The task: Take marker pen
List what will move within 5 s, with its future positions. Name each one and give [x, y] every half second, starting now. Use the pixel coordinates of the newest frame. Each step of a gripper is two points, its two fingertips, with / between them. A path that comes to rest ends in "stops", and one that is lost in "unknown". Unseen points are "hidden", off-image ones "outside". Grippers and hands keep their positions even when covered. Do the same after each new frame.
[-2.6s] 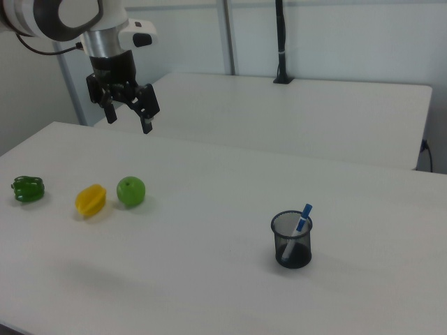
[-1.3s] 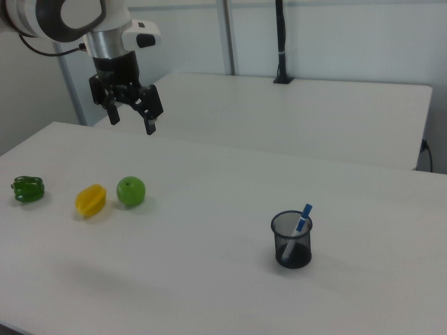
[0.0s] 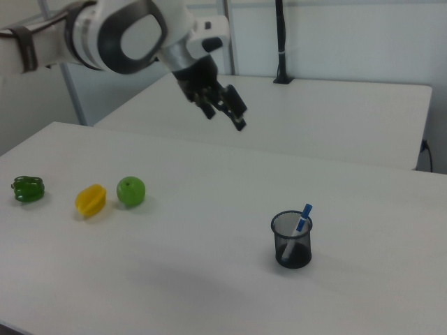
blue and white marker pen: [297, 233] [297, 233] [297, 233] [297, 233] [297, 233] [297, 234] [298, 232] [290, 202] [277, 172] [223, 153] [165, 141]
gripper: [240, 127]/[212, 117] [291, 164]/[268, 148] [312, 192]/[289, 174] [322, 214]/[301, 198] [321, 215]/[307, 205] [318, 216]/[310, 211] [317, 215]/[312, 212] [318, 191]/[313, 187] [297, 149]/[292, 146] [246, 127]/[241, 124] [188, 115]/[183, 112]

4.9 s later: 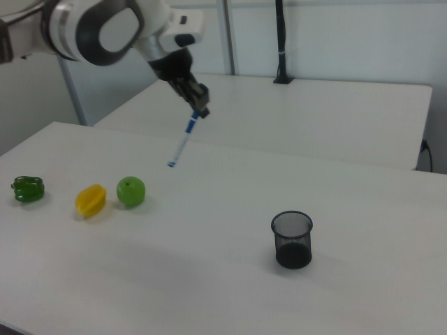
blue and white marker pen: [184, 139] [115, 146] [81, 185] [88, 214] [102, 230] [105, 234] [109, 238] stops
gripper: [206, 116]/[201, 113] [137, 122]/[132, 119] [100, 168]/[93, 166] [105, 198]/[99, 196] [122, 213]/[117, 212] [126, 221]/[121, 220] [130, 224]/[120, 222] [138, 219]/[113, 212] [143, 185]/[117, 178] [117, 141]/[92, 130] [107, 132]/[81, 120]

